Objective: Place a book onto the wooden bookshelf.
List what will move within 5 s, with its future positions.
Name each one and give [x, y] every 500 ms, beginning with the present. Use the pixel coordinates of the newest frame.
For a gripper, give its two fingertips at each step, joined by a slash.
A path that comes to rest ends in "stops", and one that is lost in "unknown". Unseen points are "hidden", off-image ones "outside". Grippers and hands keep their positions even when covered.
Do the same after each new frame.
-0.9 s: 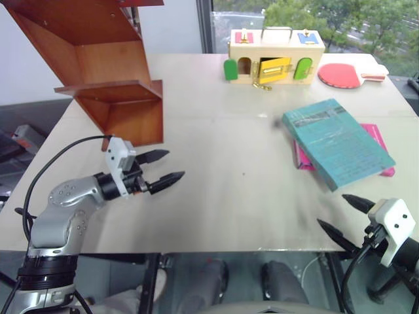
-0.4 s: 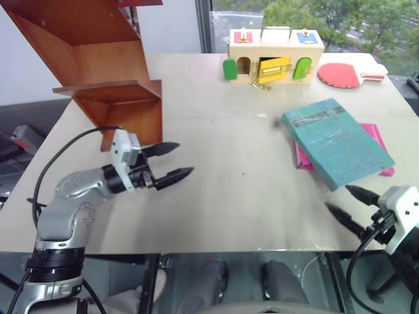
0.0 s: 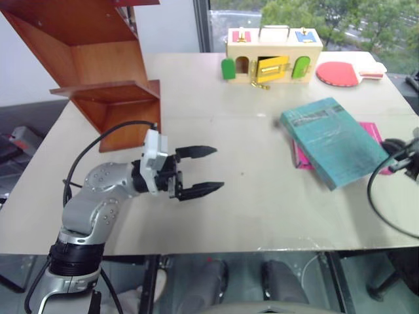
teal book: [336, 142] [332, 139] [312, 136] [270, 134] [259, 134] [261, 134] [263, 133] [263, 133] [256, 134] [250, 139] [249, 141]
pink book: [342, 148] [337, 145] [317, 142] [278, 139] [267, 138] [269, 138] [270, 138] [270, 138] [266, 138] [269, 139] [270, 139]
left gripper: [217, 150]/[225, 184] [220, 145]/[228, 180] [217, 145]/[227, 179] [212, 146]/[222, 179] [205, 148]/[216, 179] [195, 151]/[207, 179] [187, 153]/[201, 178] [191, 151]/[204, 175] [191, 154]/[206, 177] [189, 155]/[205, 177] [188, 153]/[202, 167]
right gripper: [380, 143]/[382, 149] [388, 142]/[389, 144] [361, 143]/[362, 145] [320, 136]/[322, 138] [291, 140]/[292, 142] [264, 153]/[264, 155] [248, 164]/[248, 166] [282, 127]/[282, 133] [281, 111]/[284, 117] [282, 113]/[283, 116] [301, 159]/[288, 189]

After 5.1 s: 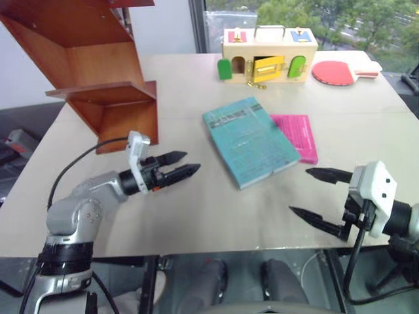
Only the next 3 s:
teal book: [249, 141] [254, 141] [253, 138] [243, 128] [190, 86] [100, 59] [85, 69]
left gripper: [187, 153]/[201, 165] [219, 143]/[214, 155] [233, 132]/[227, 146] [222, 127]/[218, 138] [179, 85]/[175, 97] [103, 48]/[100, 64] [98, 58]/[96, 78]
right gripper: [305, 171]/[289, 207] [305, 156]/[282, 189] [309, 149]/[281, 180] [309, 144]/[281, 175] [299, 129]/[273, 161] [282, 110]/[259, 144] [282, 74]/[251, 115]

